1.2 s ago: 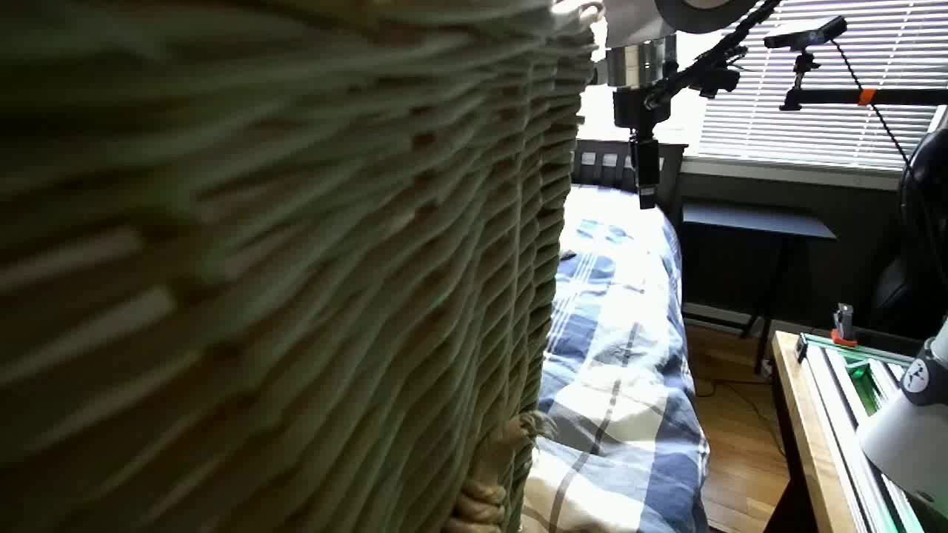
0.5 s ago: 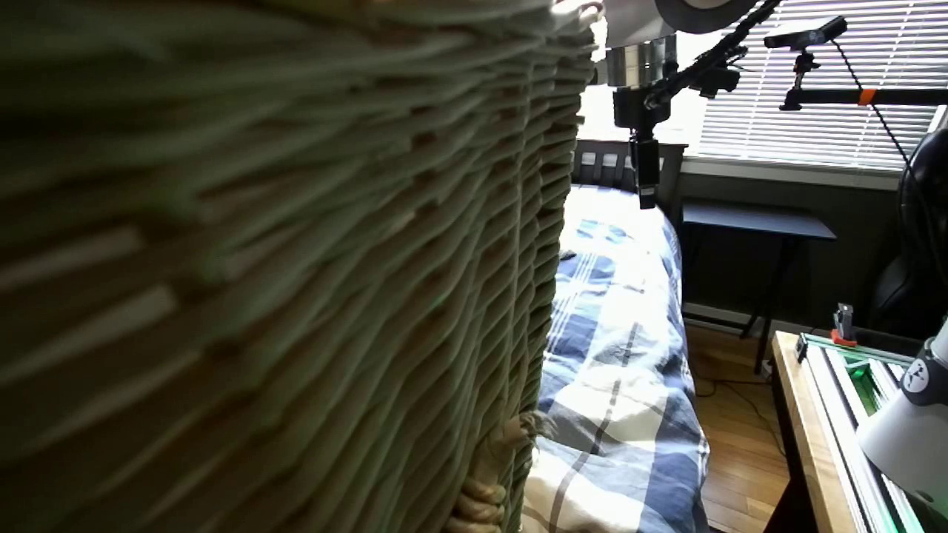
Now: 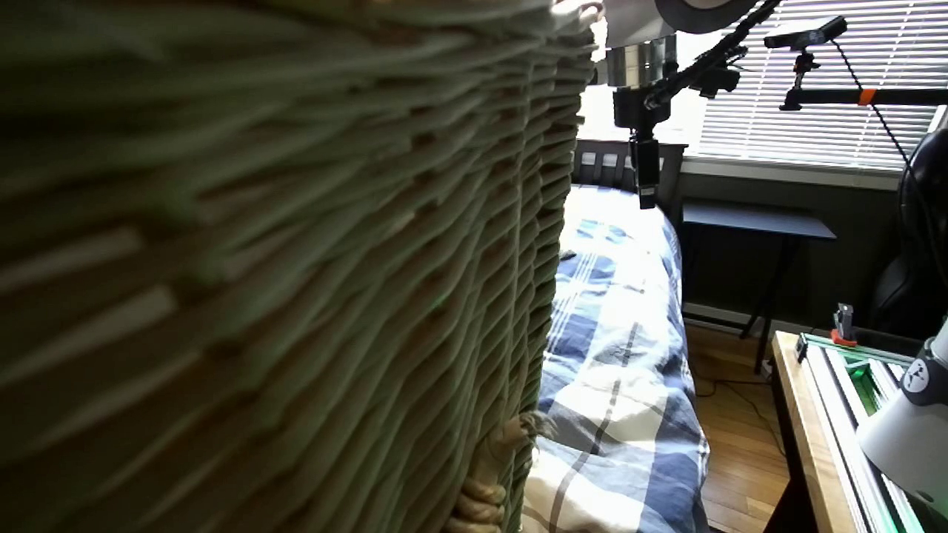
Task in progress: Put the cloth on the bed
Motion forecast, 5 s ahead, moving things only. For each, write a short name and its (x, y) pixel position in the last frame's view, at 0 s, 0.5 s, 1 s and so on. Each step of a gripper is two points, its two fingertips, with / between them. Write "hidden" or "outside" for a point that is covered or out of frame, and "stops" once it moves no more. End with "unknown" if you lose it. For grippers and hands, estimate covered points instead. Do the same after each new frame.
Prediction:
black robot gripper: (647, 209)/(647, 201) (615, 206)/(617, 199) (533, 215)/(543, 208) (481, 242)/(495, 234) (459, 255)/(469, 249) (436, 268)/(442, 264) (422, 267)/(427, 264) (422, 247)/(427, 244) (422, 227)/(427, 224) (448, 198)/(452, 195) (504, 160)/(508, 157)

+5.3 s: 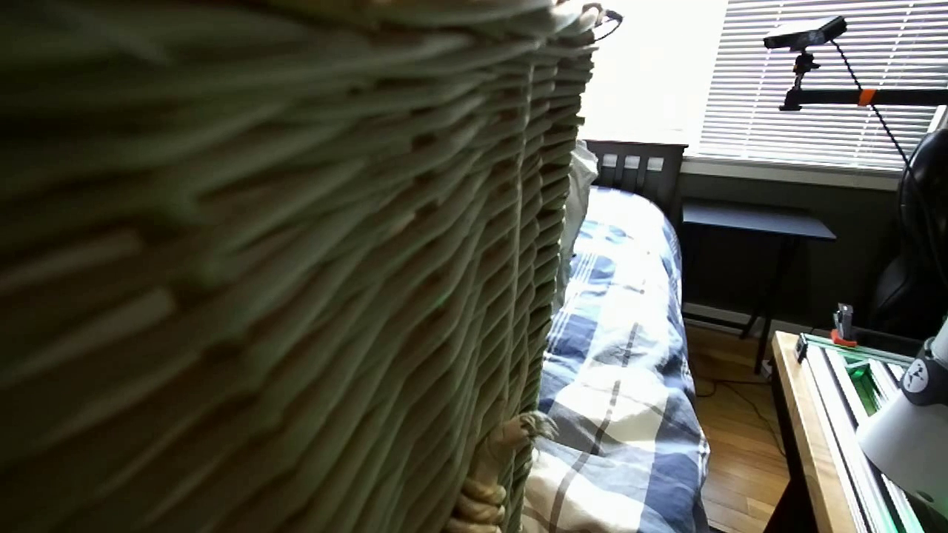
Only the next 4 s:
light grey cloth: (533, 237) (614, 241) (613, 285) (549, 342) (535, 381) (535, 388) stops
black robot gripper: (533, 139)/(538, 136) (617, 135)/(620, 129) (605, 191)/(608, 186) (532, 250)/(537, 246) (508, 306)/(514, 300) (501, 332)/(510, 319) (500, 327)/(513, 311) (519, 239)/(531, 229) (533, 175)/(544, 169)

